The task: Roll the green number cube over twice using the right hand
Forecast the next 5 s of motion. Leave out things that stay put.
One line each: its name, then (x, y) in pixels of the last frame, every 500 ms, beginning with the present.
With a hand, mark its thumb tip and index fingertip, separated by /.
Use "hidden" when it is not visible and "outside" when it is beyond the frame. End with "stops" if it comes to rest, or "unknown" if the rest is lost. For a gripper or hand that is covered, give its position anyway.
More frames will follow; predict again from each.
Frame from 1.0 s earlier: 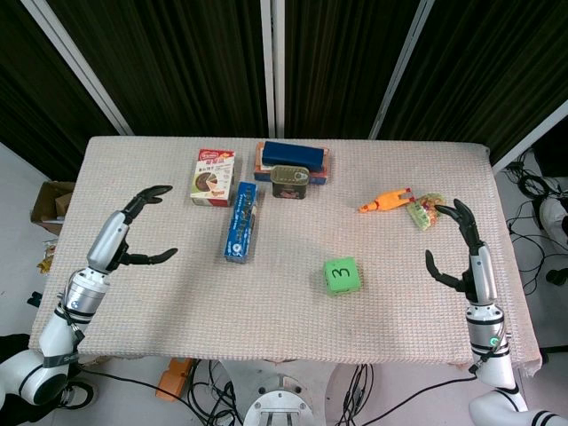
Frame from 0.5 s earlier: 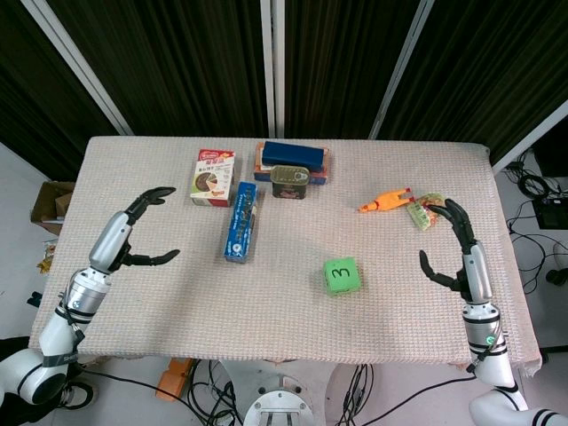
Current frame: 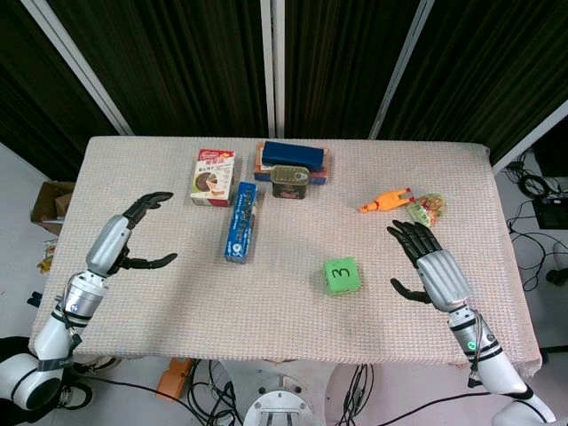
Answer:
green number cube: (342, 276) (342, 276) (342, 276) (342, 276) (338, 273) (322, 260) (343, 258) (341, 271) (349, 274) stops
left robot hand: (177, 255)/(173, 194) (153, 257)/(152, 203) (112, 264)/(116, 216) (107, 271)/(108, 221) (104, 270)/(106, 221) (106, 272)/(108, 224) (110, 271)/(113, 224) (112, 269)/(116, 225) (110, 268)/(114, 223) (115, 273)/(115, 227) (111, 271)/(111, 224)
right robot hand: (391, 280)/(387, 228) (375, 292)/(351, 245) (352, 297)/(327, 253) (345, 295)/(320, 252) (337, 290)/(316, 248) (325, 276)/(322, 241) (354, 271)/(354, 239) (352, 282)/(350, 250) (360, 296)/(360, 236) (367, 289)/(351, 233) (346, 303)/(325, 247)

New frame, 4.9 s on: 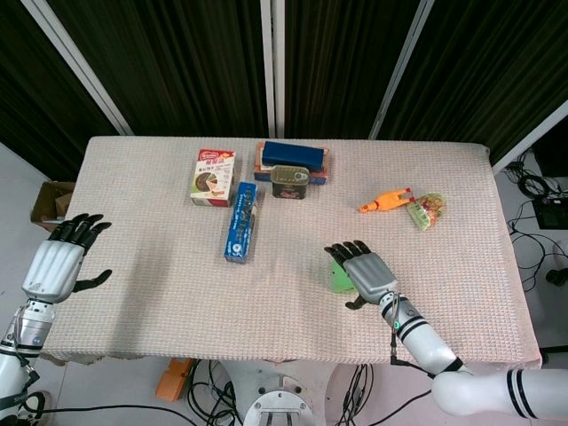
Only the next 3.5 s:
green number cube: (349, 274) (349, 274) (333, 267) (313, 259) (318, 267) (324, 274) (329, 276) (329, 276)
left robot hand: (111, 271)/(111, 224) (112, 272)/(113, 225) (113, 272)/(113, 226) (112, 272)/(112, 226) (113, 270)/(113, 225) (114, 270)/(114, 226) (106, 271)/(105, 226) (79, 296)/(64, 243)
right robot hand: (346, 304)/(325, 248) (343, 296)/(326, 242) (330, 286)/(321, 243) (316, 274)/(315, 239) (327, 278)/(324, 245) (335, 287)/(329, 254) (348, 288)/(345, 228) (438, 290)/(434, 234)

